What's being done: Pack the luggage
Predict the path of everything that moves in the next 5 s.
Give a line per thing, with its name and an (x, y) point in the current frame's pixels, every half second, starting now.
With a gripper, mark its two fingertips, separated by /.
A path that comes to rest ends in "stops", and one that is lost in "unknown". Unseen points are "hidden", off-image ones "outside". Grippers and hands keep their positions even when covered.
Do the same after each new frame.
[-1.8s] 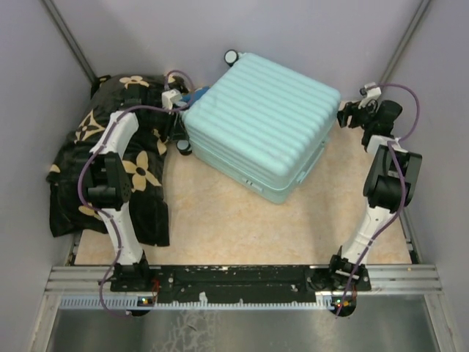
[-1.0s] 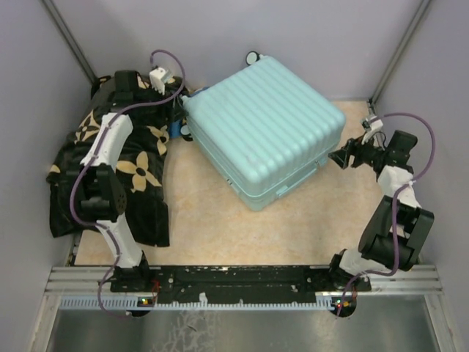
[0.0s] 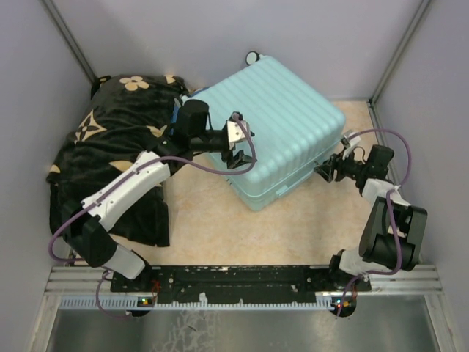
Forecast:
light blue hard-shell suitcase: (263, 130) (262, 130) (262, 130) (262, 130) (262, 130) (262, 130) (257, 130) (250, 130) (248, 130) (245, 130) (242, 130)
robot's left gripper: (255, 136)/(257, 159) (284, 156)/(284, 180) (282, 167)/(284, 190) (297, 186)/(299, 209) (301, 179)/(307, 193) (296, 178)/(302, 192) (282, 185)/(284, 189) (262, 191)/(262, 195) (261, 192)/(261, 196) (258, 187)/(258, 192) (251, 175)/(254, 202)
robot's right gripper: (314, 168)/(323, 162) (315, 164)/(321, 161) (314, 163)/(318, 161) (309, 164)/(309, 164) (311, 164)/(311, 164) (310, 164)/(310, 164) (316, 163)/(317, 163) (323, 163)/(323, 162) (324, 151)/(324, 151) (311, 141)/(312, 141) (316, 134)/(330, 125)

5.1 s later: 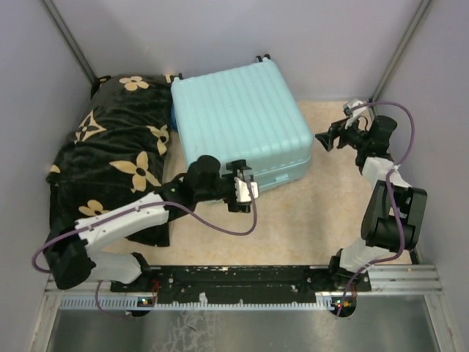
light blue hard-shell suitcase: (241, 131) (243, 131) (243, 131) (245, 131) (246, 131) (247, 131) (250, 132) (259, 135) (268, 139) (274, 142) (269, 144)
robot's left gripper: (251, 171)/(254, 199) (196, 96)/(218, 112) (157, 97)/(178, 98) (178, 87)/(194, 92) (215, 98)/(224, 109) (156, 92)/(171, 94) (174, 111)/(188, 117) (190, 124)/(202, 135) (198, 149)/(209, 163) (208, 162)/(217, 178) (186, 126)/(201, 135)
robot's right gripper: (317, 134)/(332, 124) (317, 109)/(336, 101) (299, 108)/(316, 102) (295, 119)/(312, 111) (304, 127)/(322, 119) (306, 109)/(325, 102) (297, 115)/(314, 105) (314, 137)/(334, 127) (328, 144)/(353, 134) (334, 134)/(356, 124) (318, 118)/(336, 111)

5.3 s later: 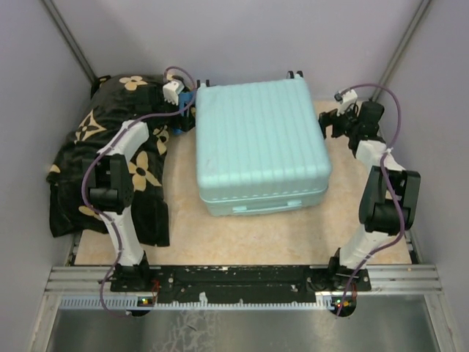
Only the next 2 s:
light blue hard-shell suitcase: (261, 146) (246, 157) (260, 166) (258, 166) (256, 166)
robot's left gripper: (184, 117)/(199, 123) (180, 139)/(194, 147) (180, 155)/(196, 166) (160, 137)/(178, 145) (153, 131)/(172, 137)
robot's right gripper: (310, 128)/(330, 119) (306, 150)/(325, 140) (316, 158)/(337, 148) (319, 172)/(340, 160) (328, 160)/(353, 148)

